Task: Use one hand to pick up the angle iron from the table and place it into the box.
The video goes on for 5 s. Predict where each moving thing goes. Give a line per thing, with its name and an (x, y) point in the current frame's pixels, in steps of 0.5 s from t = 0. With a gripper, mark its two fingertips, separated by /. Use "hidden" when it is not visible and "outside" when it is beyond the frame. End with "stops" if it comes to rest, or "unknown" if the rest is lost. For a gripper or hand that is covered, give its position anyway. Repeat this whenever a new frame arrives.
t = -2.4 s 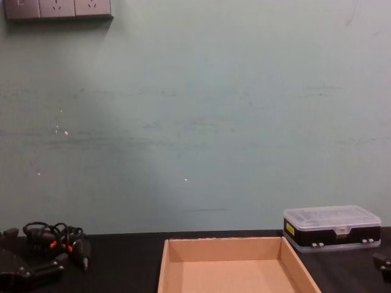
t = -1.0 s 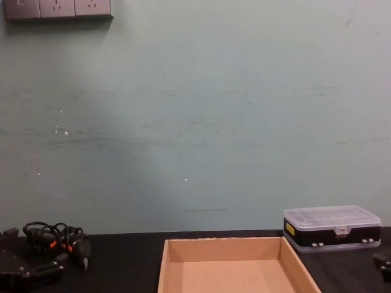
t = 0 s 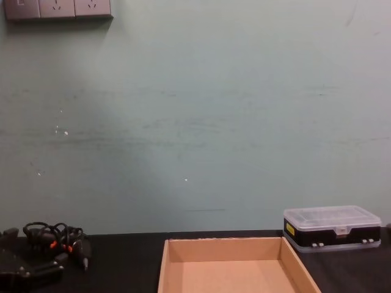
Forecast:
metal angle bracket: hidden hidden hidden hidden hidden hidden hidden hidden (326, 239) (313, 247) (291, 262)
robot's right gripper: outside outside outside outside outside outside outside outside (334, 280)/(346, 259) (297, 219)/(310, 204) (265, 249)/(276, 235)

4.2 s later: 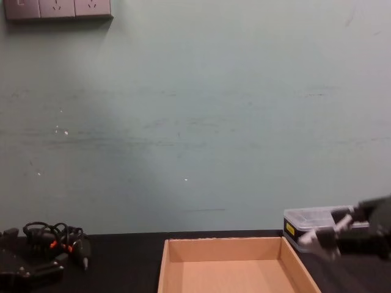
metal angle bracket: (326, 239) (304, 253) (282, 267) (271, 283) (273, 292) stops
robot's right gripper: (321, 234)/(334, 217) (281, 226)/(294, 211) (264, 264)/(275, 249) (264, 278)/(276, 261) (262, 262)/(284, 233) (276, 220)/(300, 192) (259, 267)/(274, 228) outside/(253, 289) outside outside outside

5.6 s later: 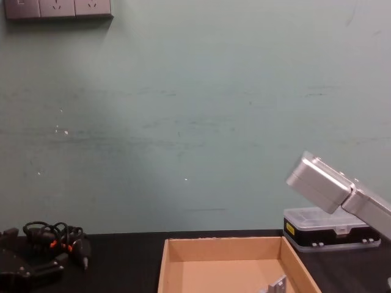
metal angle bracket: hidden hidden (247, 264) (236, 262) (223, 262) (219, 280) (221, 285) (222, 290) stops
robot's right gripper: outside outside (251, 266)/(252, 262) (248, 217)/(250, 214) (224, 246)/(226, 243) (221, 262)/(222, 259) (220, 269)/(224, 261) (224, 254)/(237, 232) (228, 246)/(249, 210) outside/(253, 252) outside

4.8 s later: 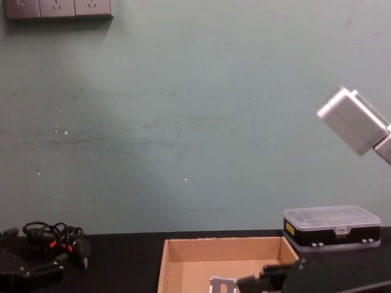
metal angle bracket: hidden hidden hidden hidden hidden hidden hidden (222, 220) (231, 232) (240, 243) (246, 255)
robot's right gripper: outside/(241, 292) outside outside outside outside outside outside (220, 220)/(234, 201) (249, 201)/(265, 188) (245, 230)/(260, 218) (241, 256)/(255, 243)

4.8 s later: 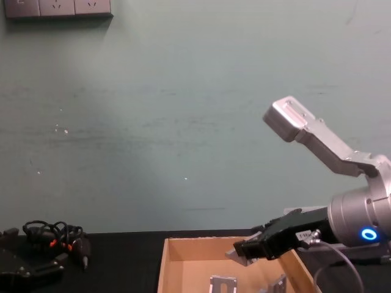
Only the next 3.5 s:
metal angle bracket: (245, 250) (248, 263) (250, 276) (252, 283) stops
robot's right gripper: (239, 249)/(253, 236) (242, 259)/(256, 245) (240, 258)/(268, 233) (241, 245)/(271, 218) (264, 207)/(299, 178) (312, 213)/(352, 182) (333, 223)/(376, 193) (331, 223)/(373, 193)

